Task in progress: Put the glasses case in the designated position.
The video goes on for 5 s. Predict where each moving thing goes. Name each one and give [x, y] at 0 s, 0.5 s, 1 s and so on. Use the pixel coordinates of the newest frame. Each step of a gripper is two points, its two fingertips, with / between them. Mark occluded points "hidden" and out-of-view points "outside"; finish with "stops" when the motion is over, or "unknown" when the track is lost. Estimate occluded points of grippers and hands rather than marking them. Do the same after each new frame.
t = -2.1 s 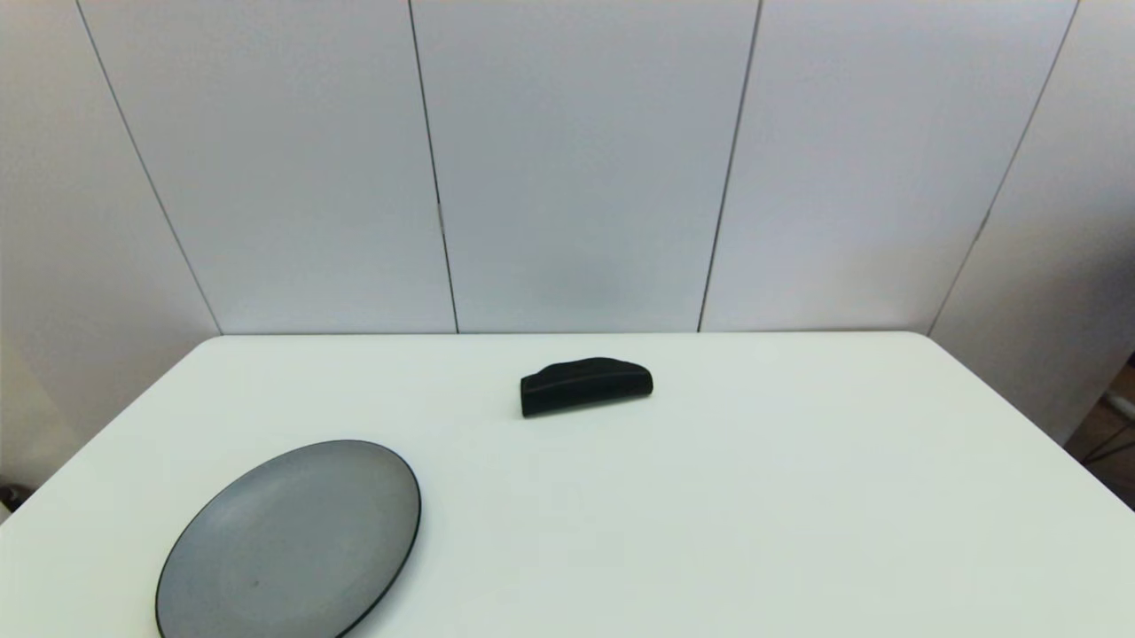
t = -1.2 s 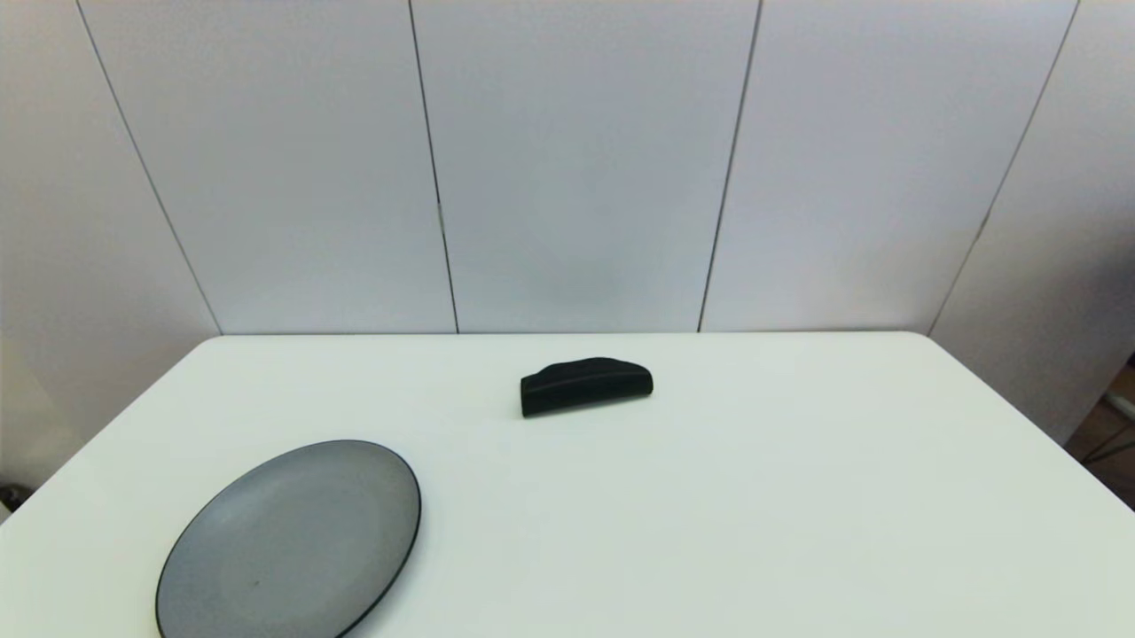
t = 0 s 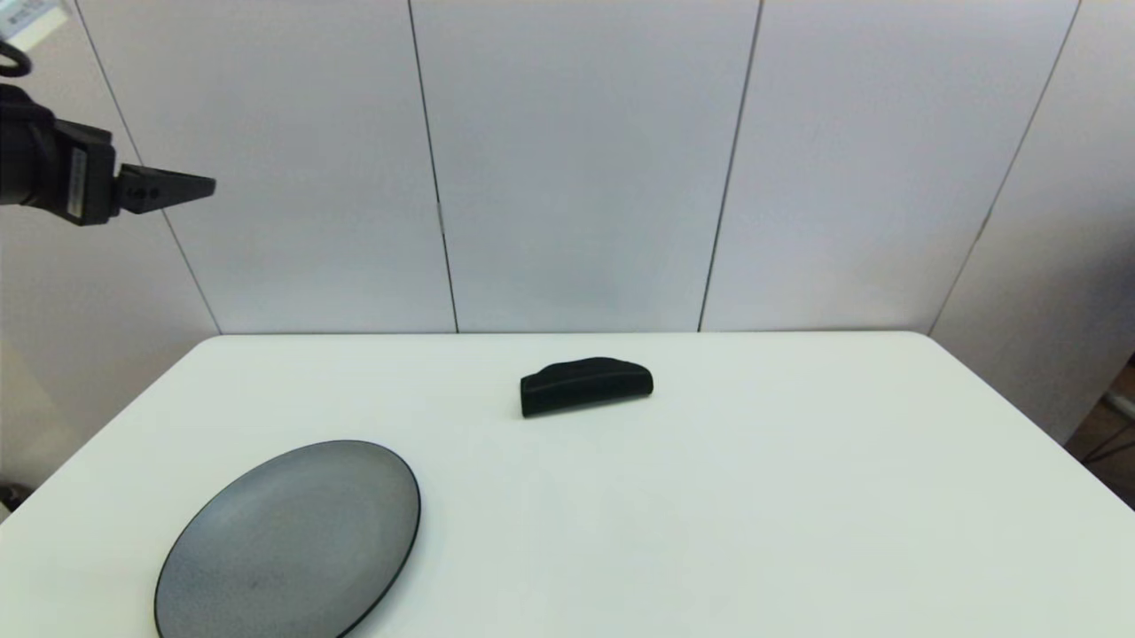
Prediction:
robot's left gripper: [121, 142]/[217, 188] [277, 201]/[317, 260] [401, 254]/[425, 314] [474, 297]/[497, 360] [508, 317]/[541, 371] [519, 339]/[552, 393] [540, 347]/[572, 403] [552, 343]/[590, 396] [554, 339]/[591, 390] [553, 346]/[590, 397] [559, 357]/[581, 388]

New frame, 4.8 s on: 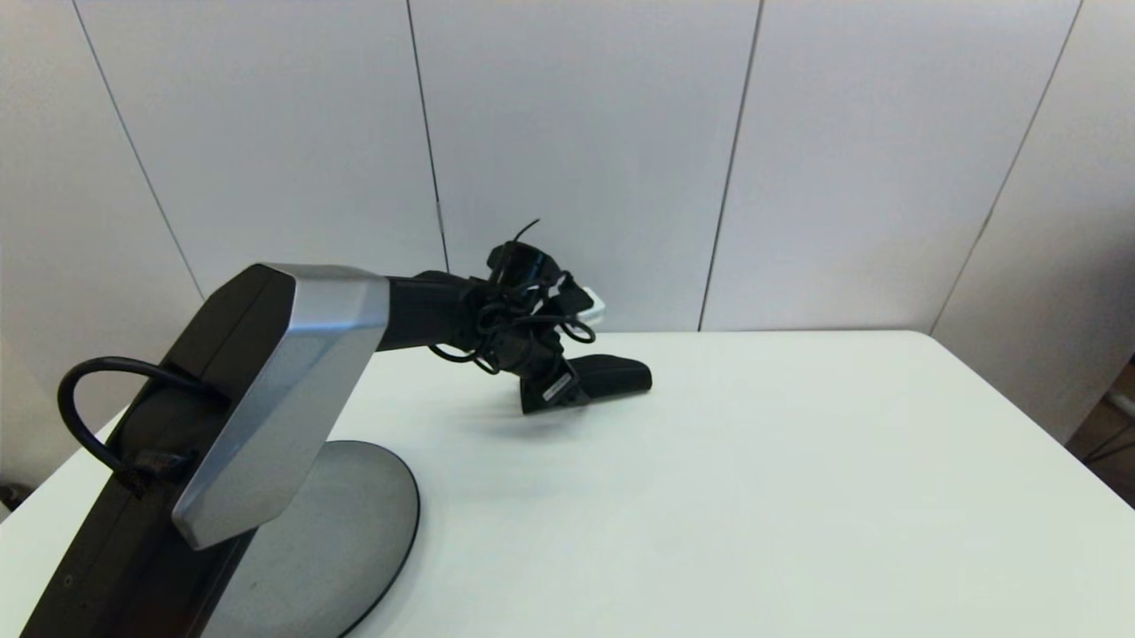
black glasses case: [585, 381] [585, 373] [576, 362] [524, 372] [473, 382] [426, 402] [402, 465] [416, 490] [433, 504] [441, 508] [442, 548]
robot's left gripper: [555, 351]/[587, 395] [561, 361]/[574, 379] [554, 345]/[564, 358] [520, 302]/[534, 310] [434, 353]/[455, 354] [393, 399]/[415, 397] [371, 464]/[394, 461] [383, 495]/[408, 489] [403, 509]/[428, 502] [411, 510]/[435, 504] [395, 513]/[445, 499]

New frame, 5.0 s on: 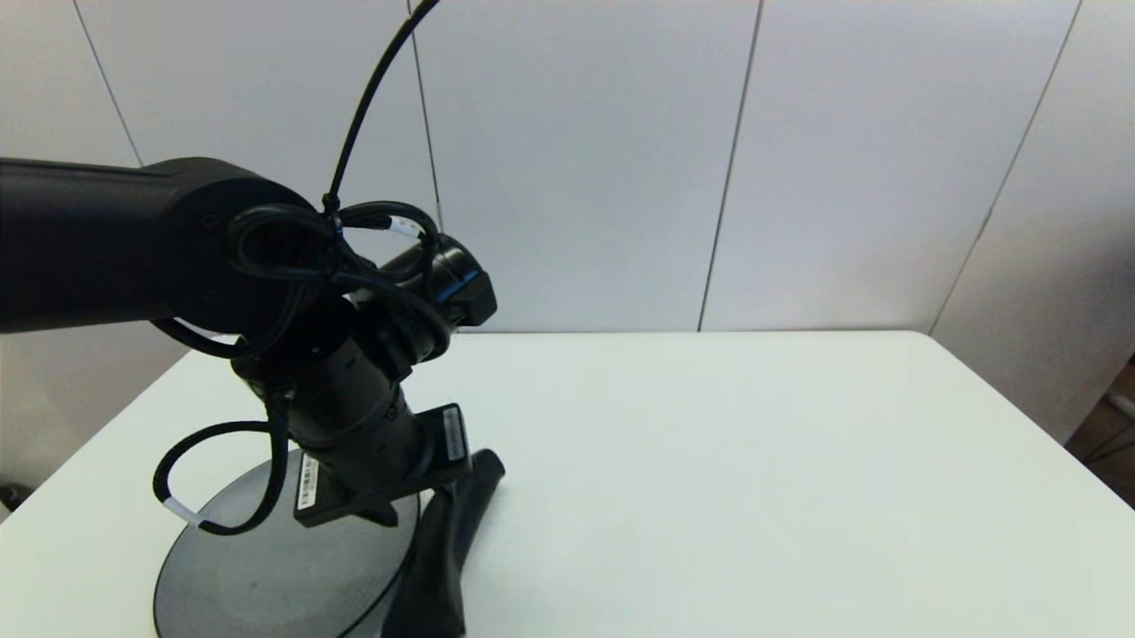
robot's left gripper: [395, 513]/[445, 499] [364, 511]/[455, 486] [220, 441]/[319, 442] [73, 332]/[175, 384] outside/[65, 436] outside outside outside outside stops

